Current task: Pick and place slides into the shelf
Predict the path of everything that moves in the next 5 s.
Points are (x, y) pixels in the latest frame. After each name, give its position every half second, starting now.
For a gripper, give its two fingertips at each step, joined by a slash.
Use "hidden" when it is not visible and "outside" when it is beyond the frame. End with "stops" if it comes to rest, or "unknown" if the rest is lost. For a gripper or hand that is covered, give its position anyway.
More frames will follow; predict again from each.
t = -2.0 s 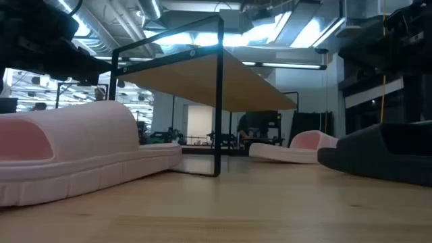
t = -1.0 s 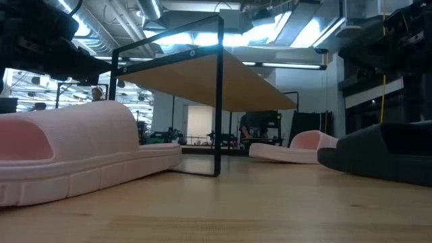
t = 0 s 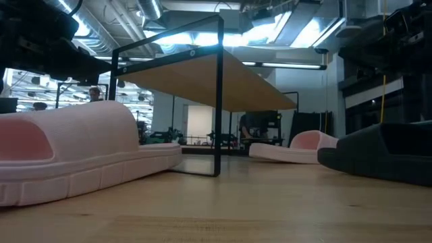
robot's left gripper: (109, 69)/(109, 69) (109, 69)/(109, 69) (109, 69)/(109, 69) (109, 69)/(109, 69) (109, 69)/(109, 69) (109, 69)/(109, 69) (109, 69)/(109, 69) (111, 70)/(111, 70) (105, 64)/(105, 64) (100, 65)/(100, 65) (102, 74)/(102, 74)
robot's right gripper: (342, 50)/(341, 51) (342, 50)/(341, 51) (342, 50)/(341, 51) (342, 50)/(341, 51) (342, 50)/(341, 51) (342, 50)/(341, 51) (342, 50)/(341, 51) (342, 50)/(341, 51) (342, 50)/(341, 51) (344, 50)/(343, 50) (345, 40)/(345, 40)

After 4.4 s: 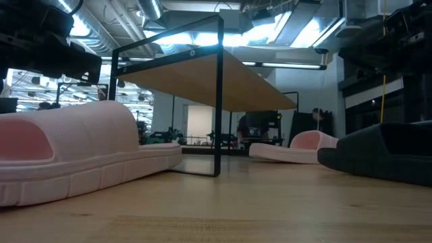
robot's left gripper: (99, 64)/(99, 64) (102, 74)/(102, 74) (102, 74)/(102, 74) (104, 69)/(104, 69) (104, 69)/(104, 69) (107, 71)/(107, 71) stops
robot's right gripper: (343, 50)/(341, 51) (345, 44)/(344, 44) (345, 45)/(345, 45) (345, 49)/(344, 49) (345, 54)/(344, 55) (341, 60)/(340, 61) (345, 59)/(345, 59) (349, 62)/(349, 62) (349, 73)/(349, 73) (352, 78)/(352, 78) (345, 89)/(345, 89)

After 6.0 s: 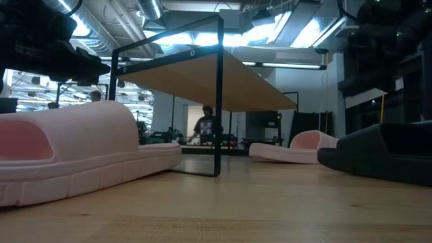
robot's right gripper: (352, 94)/(352, 94) (350, 101)/(350, 102) (344, 108)/(345, 108) (345, 114)/(345, 114) (345, 113)/(345, 114) (345, 113)/(345, 114) (346, 117)/(348, 119) (338, 124)/(345, 130) (334, 135)/(343, 140) (336, 139)/(345, 144) (340, 139)/(349, 144)

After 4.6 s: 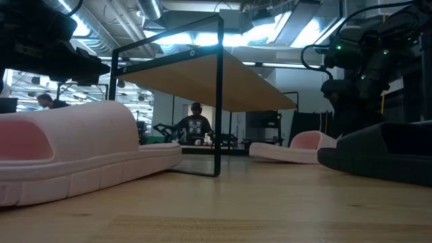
pink slide sandal: (300, 148) (299, 148) (297, 148) (289, 148) (284, 148) (282, 148) (280, 148) (278, 148) (278, 148) (288, 145) (305, 140)
robot's right gripper: (337, 139)/(345, 144) (335, 136)/(343, 142) (331, 134)/(339, 140) (324, 141)/(332, 147) (315, 133)/(321, 141) (316, 135)/(322, 143) (313, 135)/(319, 143) (306, 137)/(311, 145) (305, 145)/(307, 149) (306, 146)/(306, 147) (324, 128)/(324, 129)

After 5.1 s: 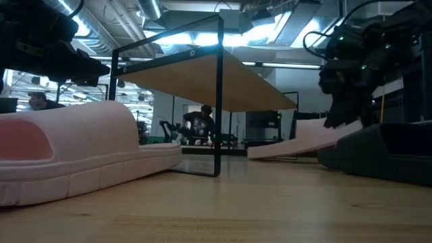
pink slide sandal: (308, 139) (334, 119) (351, 94) (358, 92) (334, 74) (311, 59) (291, 54) (282, 60) (280, 72) (277, 75) (274, 75)
robot's right gripper: (330, 125)/(330, 126) (354, 98)/(355, 99) (375, 77)/(375, 77) (375, 79)/(375, 79) (344, 63)/(344, 63) (321, 38)/(321, 38) (304, 38)/(304, 38) (288, 52)/(288, 52) (284, 64)/(285, 65) (281, 68)/(282, 68) (281, 68)/(281, 68)

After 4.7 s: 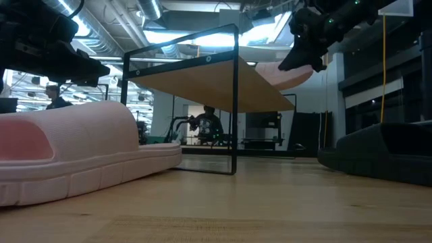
pink slide sandal: (276, 76) (273, 74) (267, 80) (265, 83) (265, 86) (266, 88) (266, 90) stops
robot's right gripper: (281, 67)/(281, 68) (279, 66)/(279, 66) (273, 79)/(273, 80) (271, 82)/(272, 82) (272, 83)/(272, 83) (275, 85)/(276, 86) (275, 85)/(277, 88) (274, 85)/(278, 88) (280, 78)/(284, 82) (280, 72)/(281, 76) (286, 83)/(286, 83)

